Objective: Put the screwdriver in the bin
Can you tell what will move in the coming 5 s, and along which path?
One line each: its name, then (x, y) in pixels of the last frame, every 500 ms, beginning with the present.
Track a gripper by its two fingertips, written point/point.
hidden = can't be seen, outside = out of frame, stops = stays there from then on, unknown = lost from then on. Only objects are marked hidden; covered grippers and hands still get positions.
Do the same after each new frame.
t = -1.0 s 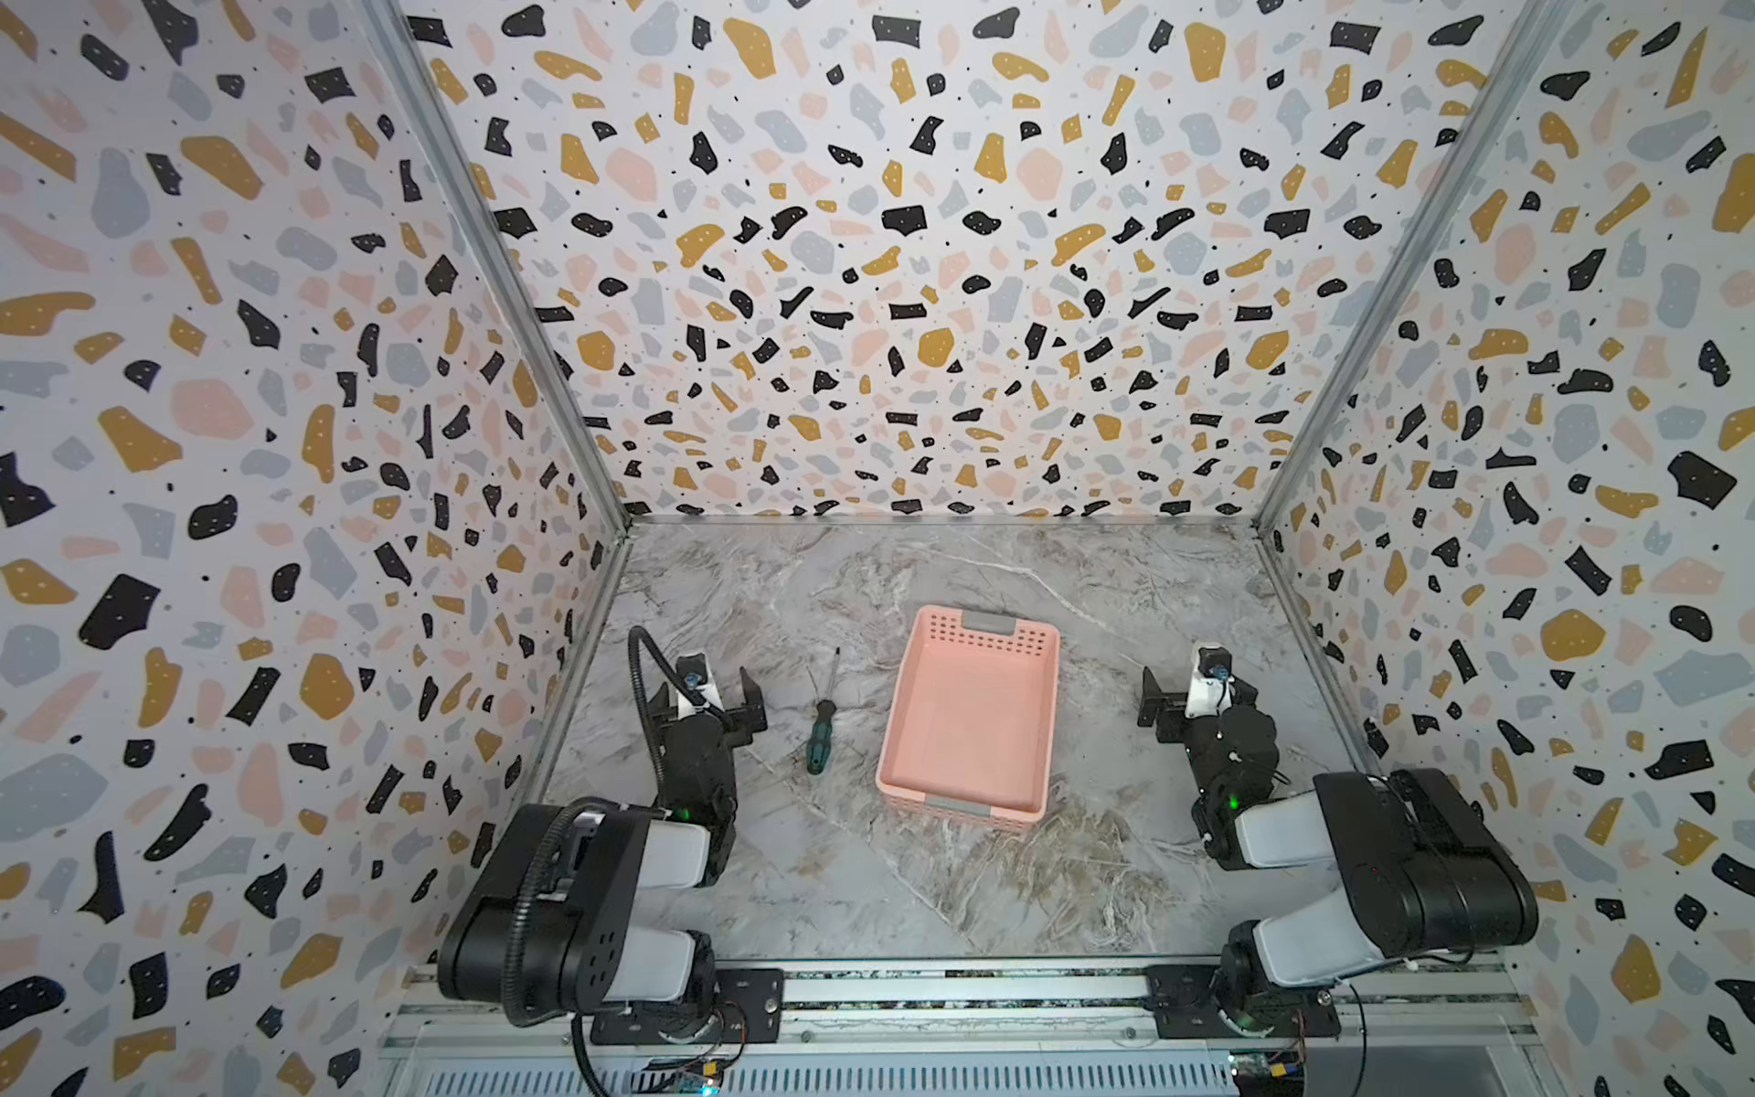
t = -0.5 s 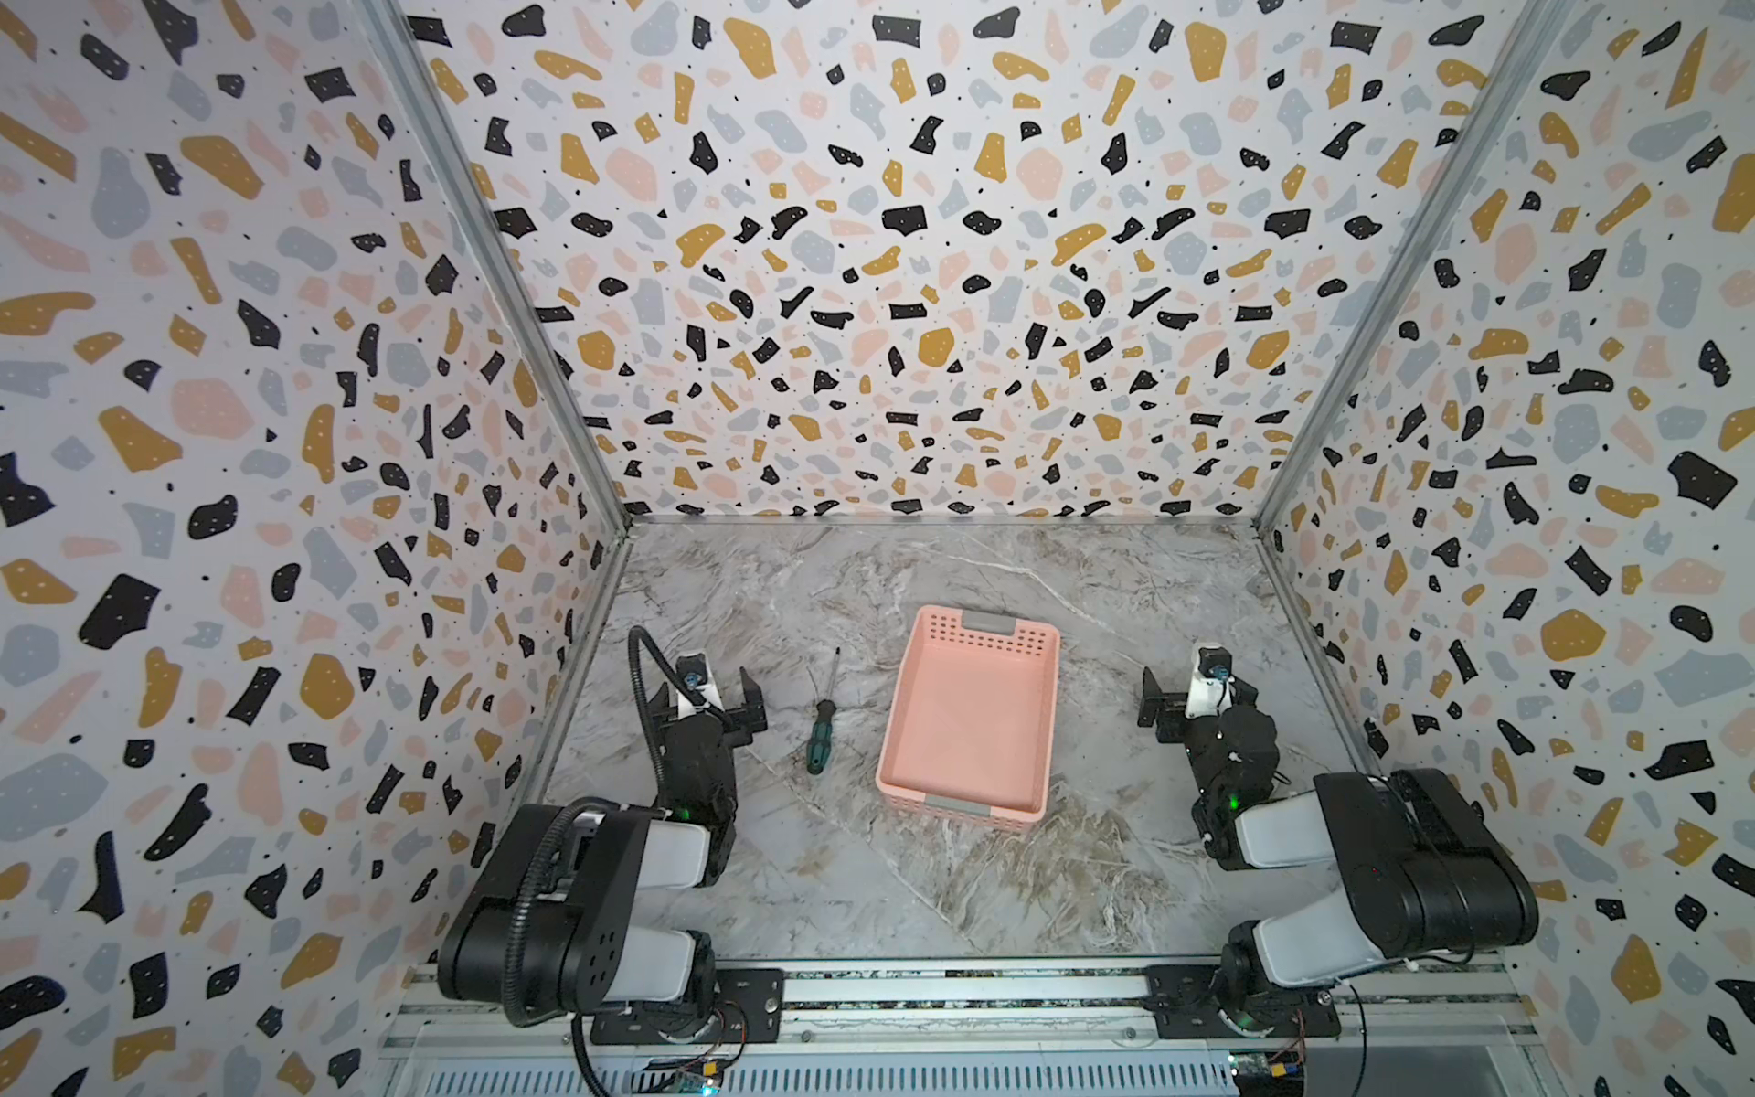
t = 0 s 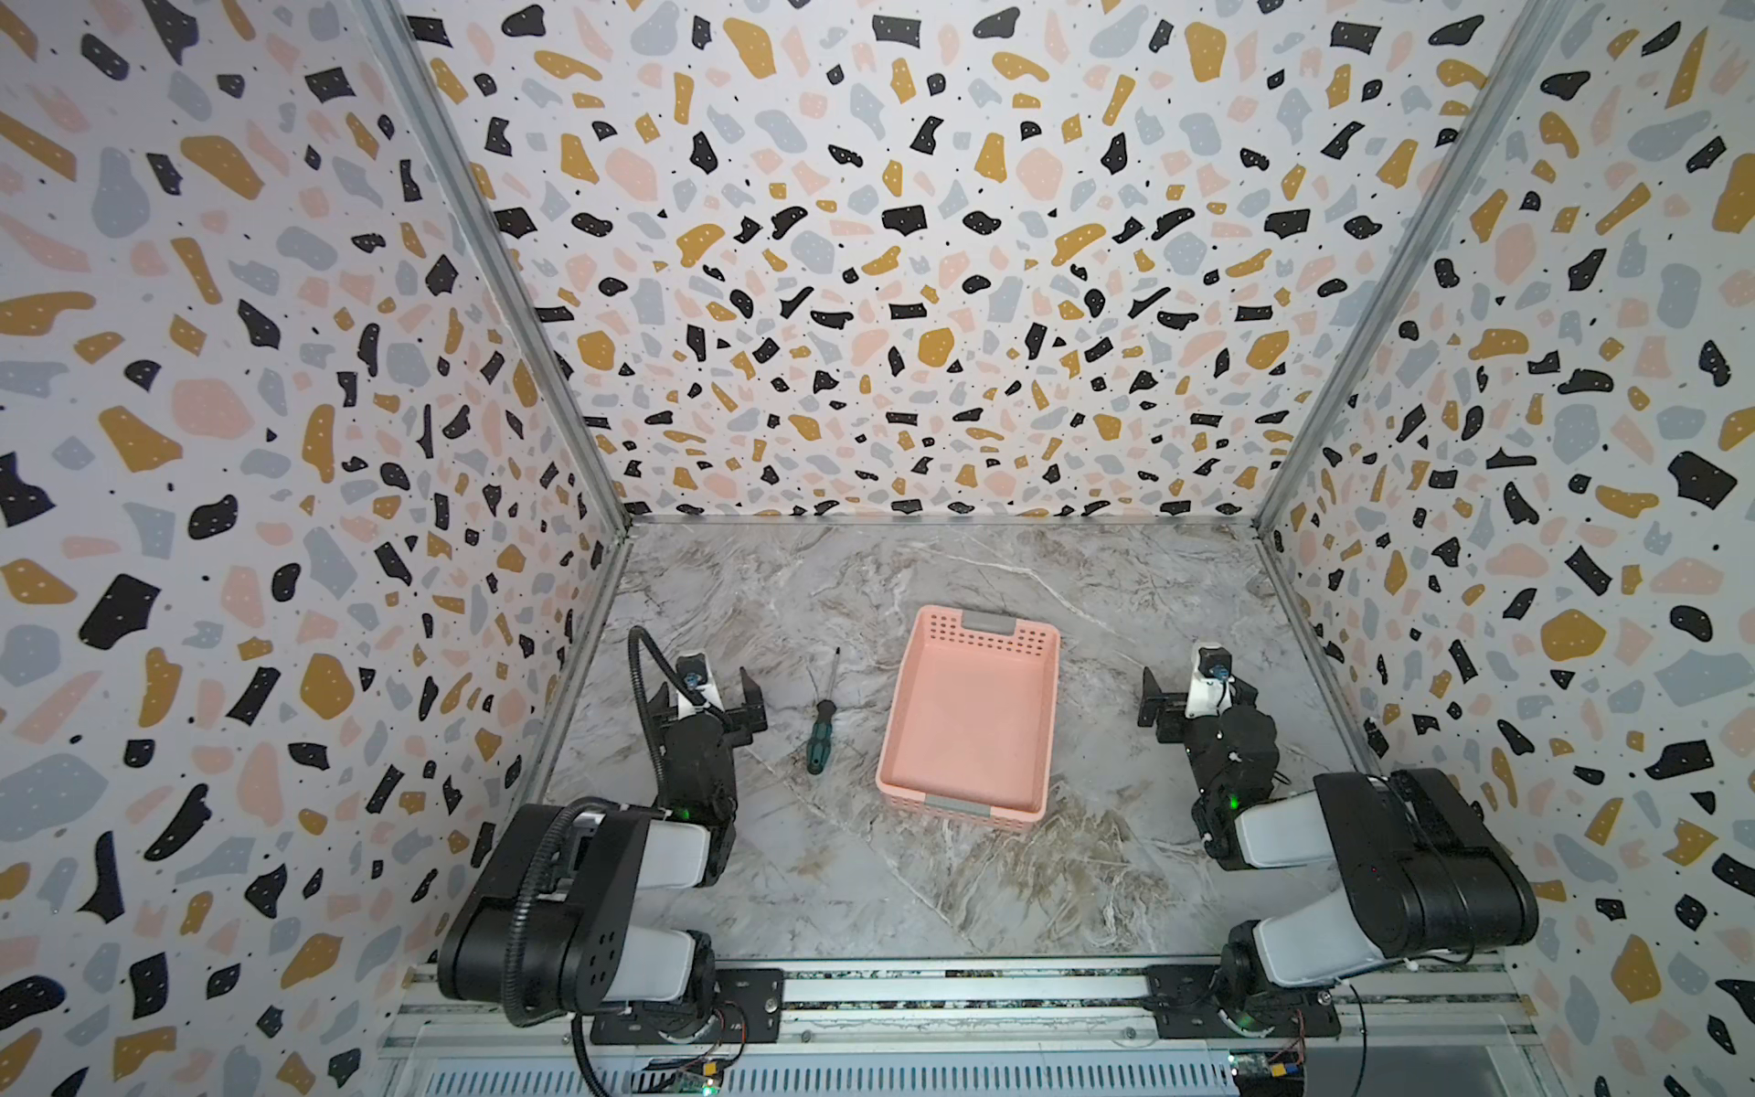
green-handled screwdriver: (823, 721) (823, 721) (823, 721) (823, 721) (823, 721) (823, 721) (823, 721) (823, 714) (836, 667) (935, 675) (969, 709)
left gripper: (666, 677)/(743, 666) (618, 639)/(702, 607) (651, 580)/(738, 567) (746, 647)/(821, 638) (784, 687)/(843, 685) (800, 706)/(844, 706) (812, 721)/(839, 721) (812, 715)/(836, 715) (825, 673)/(850, 673) (924, 677)/(949, 683) (955, 714)/(979, 722)
right gripper: (1146, 666)/(1226, 672) (1146, 646)/(1230, 651) (1157, 587)/(1249, 597) (1125, 635)/(1205, 641) (1112, 683)/(1187, 686) (1106, 702)/(1180, 705) (1102, 708)/(1176, 710) (1102, 709)/(1175, 711) (1095, 716)/(1166, 716) (1080, 716)/(1152, 716) (1075, 719)/(1149, 716)

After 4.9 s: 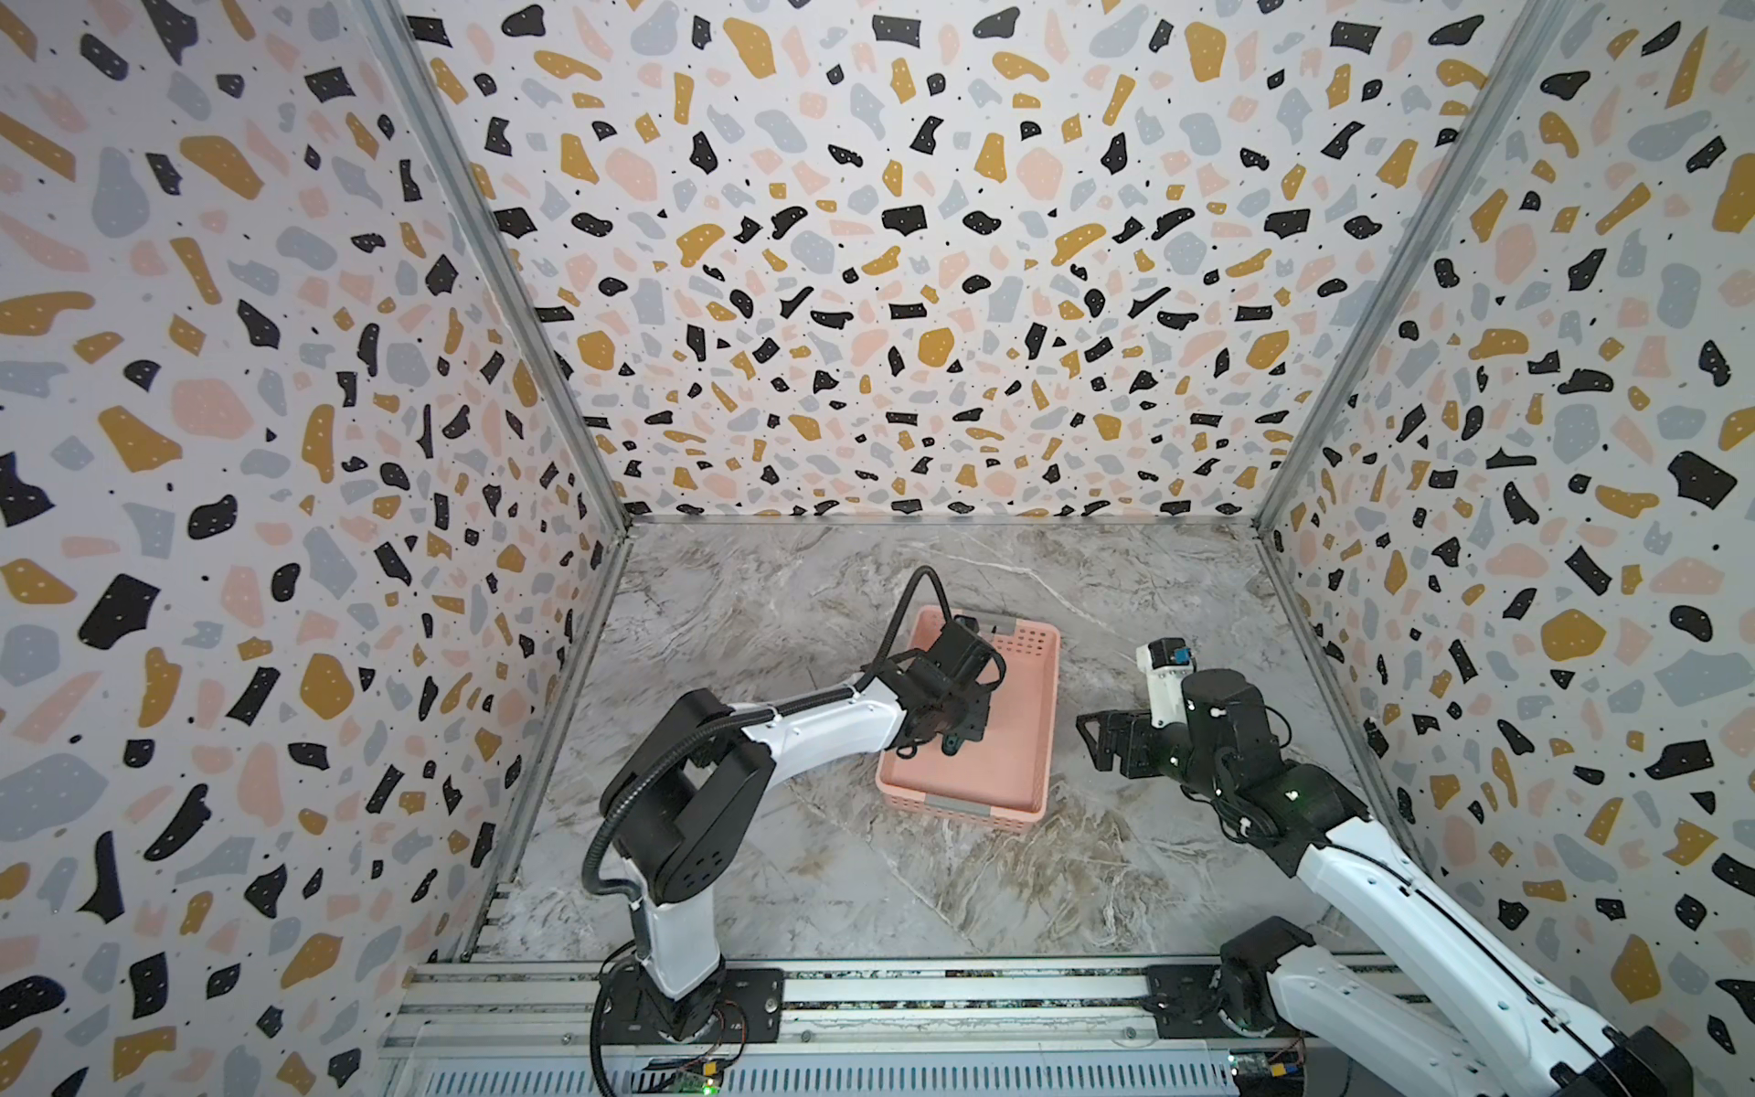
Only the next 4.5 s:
left gripper: (954, 710)/(979, 719) (957, 728)/(982, 737) (943, 713)/(1004, 730) (797, 649)/(875, 651) (704, 648)/(786, 639) (672, 681)/(753, 668) stops
right gripper: (1075, 719)/(1149, 716) (1075, 719)/(1149, 716) (1078, 719)/(1149, 716) (1100, 647)/(1181, 648) (1126, 638)/(1210, 640) (1137, 672)/(1218, 673) stops

